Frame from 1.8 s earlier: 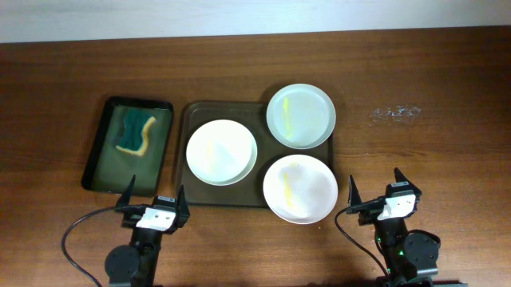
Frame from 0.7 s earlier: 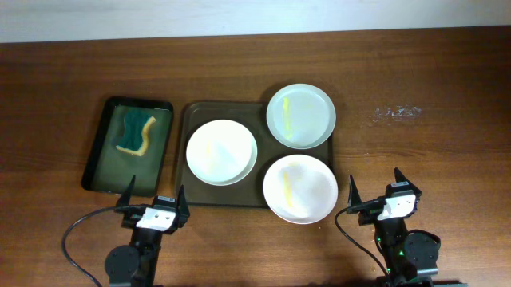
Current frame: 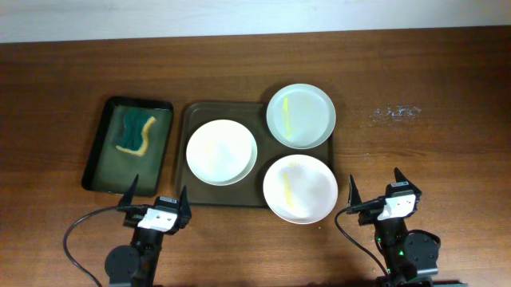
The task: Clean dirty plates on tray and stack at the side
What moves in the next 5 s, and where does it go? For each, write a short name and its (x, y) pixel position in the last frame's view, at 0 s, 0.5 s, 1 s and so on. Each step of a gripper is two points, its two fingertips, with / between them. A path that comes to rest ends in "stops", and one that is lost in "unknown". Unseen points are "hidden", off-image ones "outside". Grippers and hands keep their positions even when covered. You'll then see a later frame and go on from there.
robot's left gripper: (140, 176)/(183, 186) (142, 167)/(187, 181) (152, 135)/(194, 155) (156, 118)/(194, 138) (155, 136)/(194, 148) (112, 127)/(153, 120) (98, 128)/(138, 120) (96, 128)/(136, 120) (103, 131)/(134, 127) (125, 128)/(143, 130) (129, 129)/(149, 131)
robot's right gripper: (352, 176)/(394, 169) (352, 174)/(395, 166) (352, 178)/(394, 169) (340, 144)/(380, 134) (315, 145)/(346, 138) (291, 130)/(311, 132) (252, 148)/(266, 150) (250, 152)/(260, 153) (255, 151)/(255, 151) stops

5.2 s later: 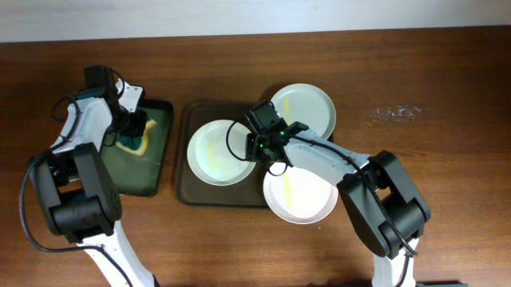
green and yellow sponge: (136, 136) (137, 141) (168, 128) (206, 151) (221, 150) (230, 150) (218, 170) (211, 155) (207, 158) (208, 165) (210, 163)
cream white plate: (222, 152) (221, 153) (226, 155) (226, 155) (230, 149) (231, 148) (224, 167) (224, 156) (224, 154) (223, 159) (223, 161)
robot's left gripper: (136, 130)/(142, 130) (139, 137)/(140, 137) (170, 122)/(170, 122) (209, 144)/(209, 144) (237, 160)/(237, 160) (224, 130)/(224, 130) (218, 170)/(218, 170) (222, 145)/(222, 145) (199, 147)/(199, 147) (215, 163)/(215, 163) (241, 146)/(241, 146)
robot's right gripper: (255, 152)/(255, 152) (253, 154)/(254, 154) (257, 156)/(258, 156) (259, 156)/(259, 156) (260, 157)/(260, 157) (261, 152)/(261, 152) (255, 164)/(255, 164) (256, 157)/(256, 157) (256, 160)/(256, 160) (256, 160)/(256, 160) (259, 157)/(259, 157)

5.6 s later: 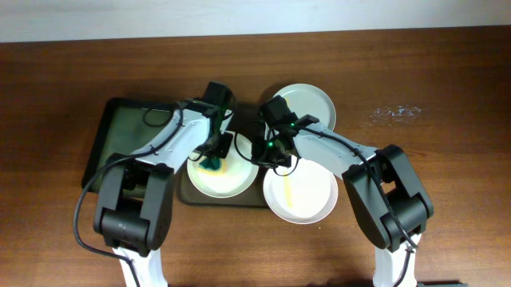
green and yellow sponge: (212, 161) (211, 152) (209, 142) (208, 133) (194, 122) (191, 119) stops
cream white plate: (223, 164) (223, 161) (224, 157) (224, 154) (241, 154) (251, 117) (307, 111) (374, 121) (390, 140) (375, 146) (375, 146)
robot's left gripper: (214, 153)/(214, 153) (223, 134)/(223, 134) (223, 169)/(223, 169) (204, 123)/(204, 123) (191, 108)/(191, 108) stops
robot's right gripper: (255, 161)/(255, 162) (257, 158)/(257, 159) (253, 164)/(254, 164) (257, 160)/(257, 160) (270, 146)/(270, 146) (278, 114)/(278, 114) (293, 123)/(293, 123) (435, 129)/(436, 129) (416, 168)/(416, 168) (409, 141)/(426, 153) (331, 188)/(350, 191)

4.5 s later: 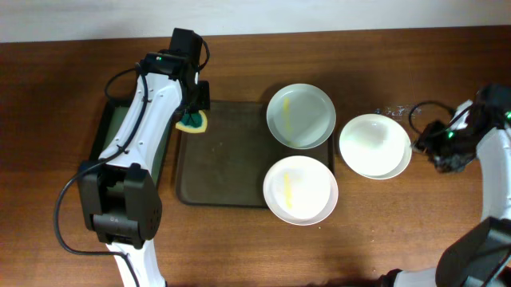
green and yellow sponge: (192, 119) (191, 119) (190, 120) (190, 120) (190, 120) (194, 127) (201, 140) (209, 153) (215, 164) (214, 161) (235, 160)
pale pink plate: (300, 191) (300, 191) (297, 189) (269, 179) (242, 169) (229, 164) stops
robot's left gripper: (192, 106)/(192, 106) (192, 106)/(192, 106) (192, 106)/(192, 106) (192, 106)/(192, 106) (192, 106)/(192, 106) (192, 106)/(192, 106) (195, 121)/(195, 121) (212, 144)/(212, 144) (238, 170)/(238, 170) (207, 146)/(207, 146) (233, 159)/(233, 159)
robot's right gripper: (411, 144)/(427, 156) (333, 184)/(353, 188) (331, 202)/(334, 203) (284, 171)/(284, 171) (253, 170)/(269, 174) (258, 161)/(262, 160) (260, 163)/(260, 163) stops

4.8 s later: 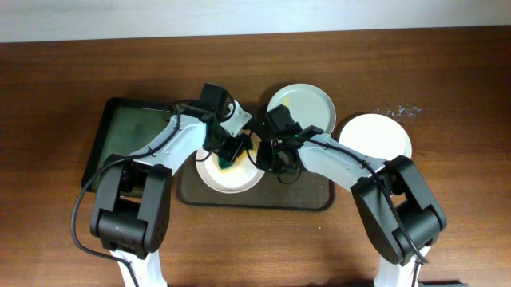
green and yellow sponge: (234, 155) (236, 170) (228, 166) (218, 148) (227, 148) (205, 137) (194, 131) stops
pale pink plate: (231, 160) (229, 165) (226, 164) (225, 156) (232, 154) (237, 166) (252, 151) (267, 133) (264, 148) (285, 156) (355, 142)
robot's left gripper: (241, 152)/(241, 152) (204, 165)/(204, 165) (240, 148)/(240, 148) (199, 149)/(199, 149) (238, 147)/(238, 147) (207, 114)/(207, 114) (194, 119)/(194, 119) stops
robot's right gripper: (263, 165)/(264, 165) (259, 168)/(259, 168) (261, 166)/(262, 166) (257, 164)/(257, 164) (265, 163)/(265, 163) (264, 166)/(264, 166) (287, 157)/(287, 157) (300, 135)/(300, 135) (292, 140)/(293, 140) (295, 153)/(295, 153) (414, 158)/(415, 158)

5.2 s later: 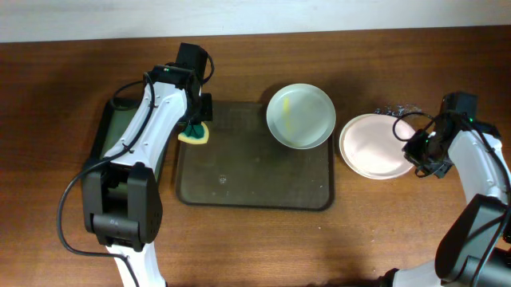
green and yellow sponge: (194, 131) (194, 131) (194, 131) (194, 131) (202, 134) (219, 144) (228, 150) (232, 152) (247, 155) (253, 158) (232, 159)
pale blue plate: (301, 116) (301, 116) (283, 131) (259, 151) (252, 154) (248, 151) (250, 151) (253, 150) (257, 148) (256, 152) (252, 158)
robot's left gripper: (194, 118)/(194, 118) (194, 118)/(194, 118) (194, 118)/(194, 118) (194, 118)/(194, 118) (196, 119)/(196, 119) (226, 133)/(226, 133) (246, 162)/(246, 162) (248, 154)/(248, 154) (252, 162)/(252, 162) (250, 130)/(250, 130) (253, 166)/(253, 166)
robot's right gripper: (409, 158)/(416, 164) (333, 125)/(344, 131) (304, 158)/(309, 160) (279, 154)/(299, 153) (286, 153)/(286, 153) (280, 158)/(280, 158) (282, 159)/(282, 160) (290, 154)/(290, 155) (290, 155)/(290, 155) (290, 155)/(290, 155) (287, 157)/(287, 157)

